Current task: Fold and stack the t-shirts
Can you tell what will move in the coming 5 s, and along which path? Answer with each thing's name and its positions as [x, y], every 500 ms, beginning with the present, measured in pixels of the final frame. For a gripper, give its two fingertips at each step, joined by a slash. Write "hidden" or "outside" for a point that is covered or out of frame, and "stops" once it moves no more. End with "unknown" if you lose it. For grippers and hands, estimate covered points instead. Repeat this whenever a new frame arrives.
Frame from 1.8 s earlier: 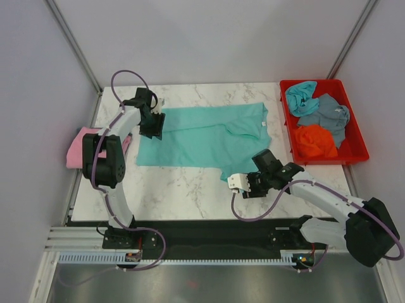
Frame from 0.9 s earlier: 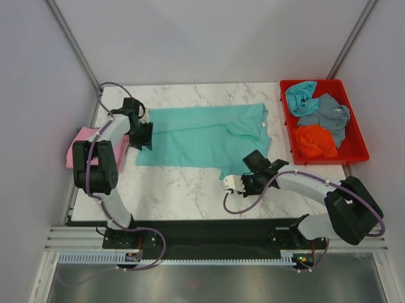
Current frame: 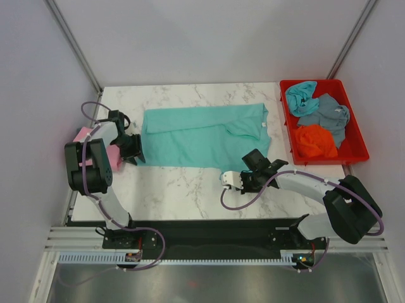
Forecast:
teal t-shirt: [208, 137] [208, 137] [206, 134] [205, 130] [205, 127] [205, 125] [204, 125] [203, 125] [203, 124] [201, 122] [201, 128]
robot's left gripper: [137, 164]/[145, 161] [142, 163]/[142, 163] [139, 142]/[139, 142] [141, 133]/[141, 133] [141, 125]/[141, 125] [145, 121]/[145, 121] [135, 120]/[151, 120] [146, 120]/[163, 121] [149, 132]/[164, 133] [151, 139]/[166, 141] [164, 155]/[179, 160]
robot's right gripper: [246, 189]/[246, 189] [245, 189]/[245, 189] [245, 147]/[245, 147] [253, 122]/[253, 122] [245, 103]/[245, 103] [244, 98]/[244, 98] [243, 99]/[247, 94] [243, 95]/[253, 91] [240, 130]/[249, 130] [239, 117]/[248, 118] [233, 106]/[242, 107]

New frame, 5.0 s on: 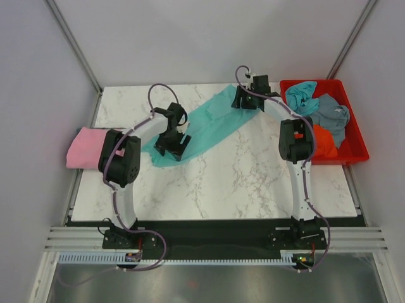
teal t-shirt: [201, 128] [201, 128] [201, 128] [198, 130] [197, 130] [197, 130] [197, 130] [197, 130] [202, 133] [210, 139] [213, 142]
robot's left gripper: [164, 155]/[179, 160] [153, 135]/[170, 140] [155, 146]/[168, 150] [158, 164]/[171, 168] [184, 173]/[194, 182] [162, 137]/[175, 142] [150, 143]/[163, 146] [151, 151]/[159, 153] [164, 162]/[164, 162] [181, 174]/[181, 174] [191, 180]/[191, 180]
robot's right gripper: [233, 106]/[242, 107] [248, 91]/[258, 93] [245, 109]/[255, 112] [239, 106]/[248, 110] [236, 105]/[245, 109] [244, 102]/[252, 108] [246, 108]/[252, 115] [248, 108]/[248, 108] [247, 104]/[248, 105] stops

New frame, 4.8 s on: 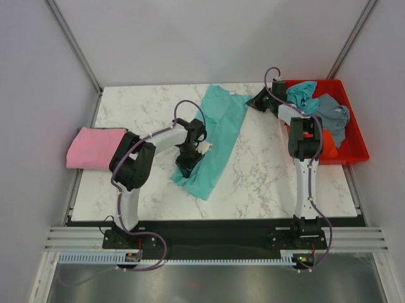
teal t-shirt: [213, 141] [212, 143] [211, 144] [211, 144] [211, 144] [216, 143] [222, 143] stops
robot's left gripper: [187, 178]/[187, 178] [178, 163]/[189, 174] [198, 155]/[201, 158] [209, 177]/[209, 177] [208, 186]/[208, 186] [224, 184]/[224, 184] [239, 185]/[239, 185] [232, 156]/[241, 169] [196, 150]/[210, 152] [188, 187]/[200, 182] [191, 187]/[202, 181]
robot's right gripper: [247, 104]/[247, 104] [246, 99]/[250, 103] [248, 101]/[253, 105] [247, 100]/[251, 104] [244, 100]/[247, 103] [242, 97]/[244, 98] [239, 96]/[241, 97] [251, 85]/[257, 91] [256, 133]/[262, 140] [252, 168]/[257, 176] [248, 179]/[255, 188]

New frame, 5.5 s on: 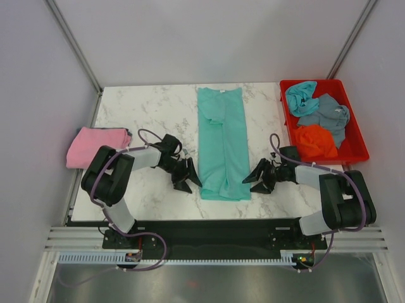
teal t-shirt: [223, 145] [222, 146] [221, 147] [221, 145] [222, 136] [222, 127] [222, 123] stops
robot's left gripper: [192, 191]/[201, 186] [197, 194]/[205, 189] [200, 196]/[200, 196] [200, 195]/[200, 195] [203, 181]/[203, 181] [201, 153]/[201, 153] [204, 132]/[204, 132] [204, 126]/[204, 126] [194, 119]/[207, 117] [188, 144]/[201, 141] [190, 155]/[201, 148]
robot's right gripper: [243, 182]/[249, 190] [238, 188]/[245, 195] [233, 197]/[240, 202] [237, 199]/[237, 199] [245, 173]/[245, 173] [244, 149]/[244, 149] [239, 126]/[239, 126] [237, 123]/[237, 123] [235, 117]/[241, 120] [246, 133]/[252, 137] [244, 150]/[249, 156]

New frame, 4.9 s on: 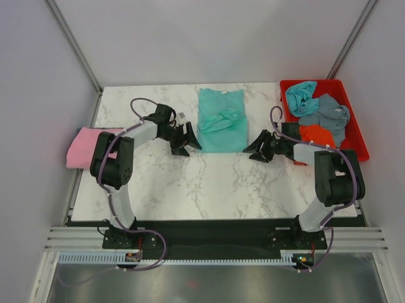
teal t-shirt: [221, 121] [221, 121] [221, 121] [222, 122] [222, 121] [222, 132] [221, 132] [221, 125] stops
robot's left gripper: [190, 155]/[201, 148] [194, 153]/[203, 146] [198, 153]/[204, 148] [202, 152]/[202, 152] [201, 141]/[201, 141] [196, 150]/[196, 150] [196, 139]/[196, 139] [202, 112]/[202, 112] [198, 111]/[201, 110] [190, 103]/[202, 100] [192, 125]/[202, 118]
robot's right gripper: [244, 151]/[249, 157] [243, 148]/[248, 154] [242, 143]/[246, 148] [245, 148]/[245, 148] [247, 134]/[247, 134] [249, 147]/[249, 147] [249, 143]/[249, 143] [245, 114]/[245, 114] [237, 108]/[237, 108] [238, 88]/[245, 93] [232, 121]/[238, 130]

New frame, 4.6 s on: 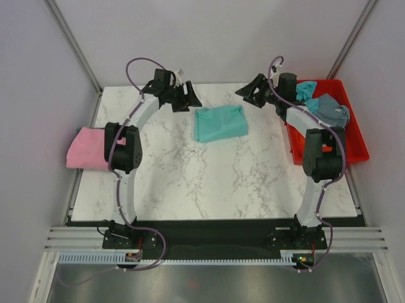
teal t-shirt: [221, 124] [221, 124] [221, 124] [222, 124] [203, 133] [168, 146] [145, 152] [125, 145] [113, 142] [111, 146] [110, 149]
robot's left gripper: [190, 110]/[202, 106] [192, 126]/[202, 120] [199, 130]/[203, 126] [212, 131]/[212, 131] [192, 115]/[192, 115] [161, 143]/[161, 143] [133, 154]/[133, 154] [114, 139]/[114, 139] [101, 136]/[101, 136] [91, 145]/[91, 145] [83, 153]/[83, 153]
robot's right gripper: [236, 94]/[243, 100] [232, 121]/[237, 130] [231, 122]/[237, 130] [231, 122]/[237, 130] [251, 96]/[260, 100] [258, 101]/[266, 106] [256, 106]/[264, 112] [258, 98]/[265, 103] [258, 97]/[265, 103] [258, 98]/[264, 104] [258, 100]/[264, 106]

